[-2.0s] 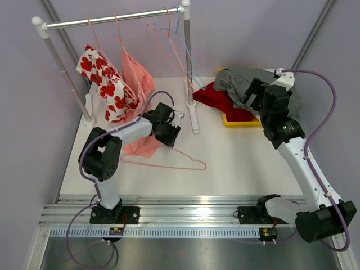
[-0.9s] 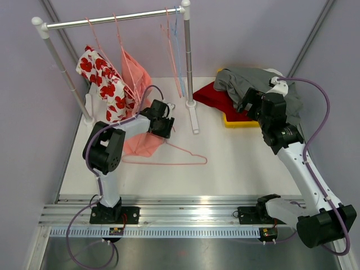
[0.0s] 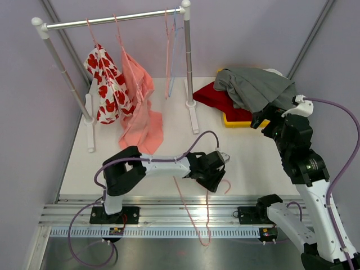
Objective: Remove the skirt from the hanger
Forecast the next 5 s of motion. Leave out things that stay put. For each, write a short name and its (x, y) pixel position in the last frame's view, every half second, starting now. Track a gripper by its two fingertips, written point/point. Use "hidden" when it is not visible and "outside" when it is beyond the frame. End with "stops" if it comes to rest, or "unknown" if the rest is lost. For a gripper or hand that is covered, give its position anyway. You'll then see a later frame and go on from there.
pink wire hanger: (198, 200) (196, 202) (195, 204) (194, 199) (190, 197) (167, 205) (172, 207) (190, 209) (183, 180) (177, 125) (188, 76)
robot's left gripper: (208, 186)/(215, 190) (194, 173)/(202, 178) (200, 197)/(208, 201) (204, 200)/(206, 201) (203, 200)/(203, 200) (177, 206)/(177, 206) (190, 209)/(190, 209) (206, 203)/(205, 203) (187, 174)/(185, 181) (125, 135)/(144, 134) (85, 120)/(108, 116)
robot's right gripper: (254, 114)/(275, 121) (258, 121)/(278, 129) (259, 122)/(280, 130) (259, 124)/(280, 131) (249, 127)/(269, 130) (222, 148)/(224, 132) (232, 185)/(211, 158) (213, 173)/(206, 166) (209, 169)/(209, 169) (186, 109)/(186, 109) (199, 56)/(199, 56)

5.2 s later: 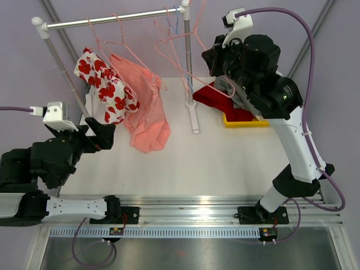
pink wire hanger: (194, 53) (171, 43) (156, 49) (161, 54) (162, 54) (162, 54) (161, 55) (160, 56) (160, 56) (163, 55) (162, 53)
pink wire hanger: (132, 59) (131, 59) (131, 59) (131, 59) (131, 59) (131, 59) (133, 57) (132, 55) (131, 54) (133, 58) (120, 63)
salmon pink skirt: (143, 103) (145, 106) (145, 106) (145, 106) (145, 106) (145, 106) (145, 104) (147, 107) (150, 112) (148, 113) (140, 123)
white skirt with red flowers: (107, 86) (109, 85) (109, 85) (109, 85) (109, 86) (109, 87) (109, 86) (110, 88) (113, 88) stops
robot's left gripper: (89, 126)/(114, 125) (104, 133)/(130, 135) (110, 140)/(135, 142) (122, 122)/(148, 125) (119, 67)/(146, 63) (124, 58)/(147, 53) (137, 56)/(137, 56) (137, 55)/(137, 55) (135, 50)/(135, 50) (132, 50)/(132, 50) (133, 65)/(133, 65)
robot's right gripper: (205, 53)/(205, 53) (180, 40)/(180, 40) (162, 50)/(162, 50) (160, 65)/(172, 61) (196, 75)/(222, 68) (222, 100)/(246, 95) (222, 110)/(245, 106) (183, 123)/(202, 117) (142, 127)/(164, 117) (139, 121)/(140, 120) (130, 142)/(130, 142)

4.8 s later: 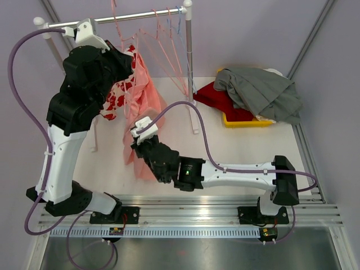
pink wire hanger: (163, 54) (161, 50) (161, 48) (161, 48) (161, 48) (162, 49) (160, 51) (159, 53) (164, 56) (155, 54) (154, 52)
pink wire hanger: (129, 61) (103, 67) (77, 62) (84, 71) (115, 74) (124, 89) (121, 118) (119, 144) (116, 117) (133, 54) (142, 54)
pink wire hanger: (110, 65) (114, 69) (101, 74) hidden (172, 76) (173, 89) (169, 99) (166, 108) stops
salmon pink skirt: (143, 118) (133, 134) (113, 140) (126, 151) (154, 145) (171, 140) (189, 143) (208, 146) (262, 114) (263, 91) (266, 89)
white skirt with red flowers: (114, 86) (115, 87) (55, 103) (94, 99) (169, 99) (188, 103) (185, 104) stops
robot's left gripper: (130, 57)/(130, 57) (131, 68)/(131, 68) (110, 58)/(110, 58) (114, 63)/(114, 63) (129, 70)/(130, 70) (118, 60)/(118, 60) (123, 111)/(123, 111) (124, 133)/(124, 133) (116, 109)/(117, 109) (131, 44)/(131, 44) (140, 49)/(142, 49)
robot's right gripper: (134, 130)/(134, 130) (131, 149)/(131, 149) (130, 163)/(130, 163) (137, 170)/(137, 170) (153, 170)/(153, 170) (159, 170)/(159, 170) (178, 136)/(178, 136) (229, 117)/(229, 117) (282, 52)/(282, 52) (264, 31)/(286, 38) (250, 92)/(268, 100)

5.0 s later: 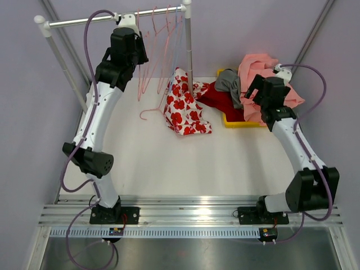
pink wire hanger: (154, 52) (159, 55) (157, 52) (156, 52) (157, 54) (158, 55) (162, 55) stops
pink wire hanger: (142, 54) (143, 52) (141, 55) (143, 55) (142, 56) (142, 56) (138, 58) (143, 56) (147, 56) (153, 56) (150, 56)
pink wire hanger: (166, 108) (166, 108) (166, 108) (166, 108) (167, 109) (168, 110) (148, 117) (127, 121) (120, 115) (113, 113) (102, 111)
white skirt with red flowers: (184, 106) (184, 106) (184, 106) (184, 106) (184, 107) (184, 107) (161, 124) (134, 140) (141, 135) (133, 126) (136, 123)
robot's left gripper: (138, 51)/(143, 50) (115, 102)/(134, 95) (141, 128)/(152, 121) (160, 118)/(166, 112) (164, 118)/(166, 115) (166, 115)/(166, 115) (155, 114)/(155, 114) (129, 117)/(129, 117) (124, 108)/(124, 108) (120, 108)/(120, 108) (103, 106)/(103, 106)
robot's right gripper: (251, 90)/(270, 98) (256, 94)/(275, 103) (253, 102)/(272, 110) (248, 105)/(267, 113) (246, 105)/(265, 113) (246, 105)/(265, 113) (224, 109)/(244, 111) (191, 136)/(210, 128) (144, 146)/(164, 134) (122, 138)/(141, 127) (153, 143)/(153, 143)

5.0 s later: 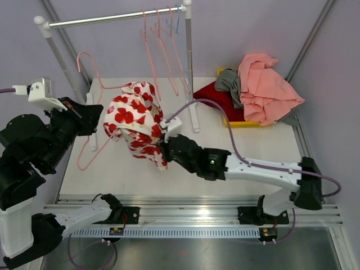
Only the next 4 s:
pink wire hanger: (163, 55) (164, 54) (164, 52) (163, 49) (163, 46) (164, 50) (163, 57) (155, 56) (157, 56)
pink wire hanger: (101, 111) (88, 97) (111, 117) (116, 89) (121, 65) (120, 59) (117, 65) (124, 60) (119, 66)
white skirt with red flowers: (137, 123) (216, 164) (229, 118) (242, 85) (239, 80) (236, 82) stops
robot's left gripper: (101, 105)/(101, 105) (86, 92)/(87, 92) (112, 112)/(112, 112) (117, 87)/(117, 87) (123, 62)/(124, 62) (121, 39)/(121, 39) (118, 62)/(118, 62) (91, 76)/(116, 71) (86, 137)/(110, 134)
robot's right gripper: (159, 144)/(159, 144) (231, 145)/(231, 145) (258, 67)/(258, 67) (278, 13)/(279, 13) (249, 81)/(270, 85) (236, 88)/(256, 93) (230, 96)/(250, 100) (236, 102)/(257, 106) (257, 114)/(278, 114)

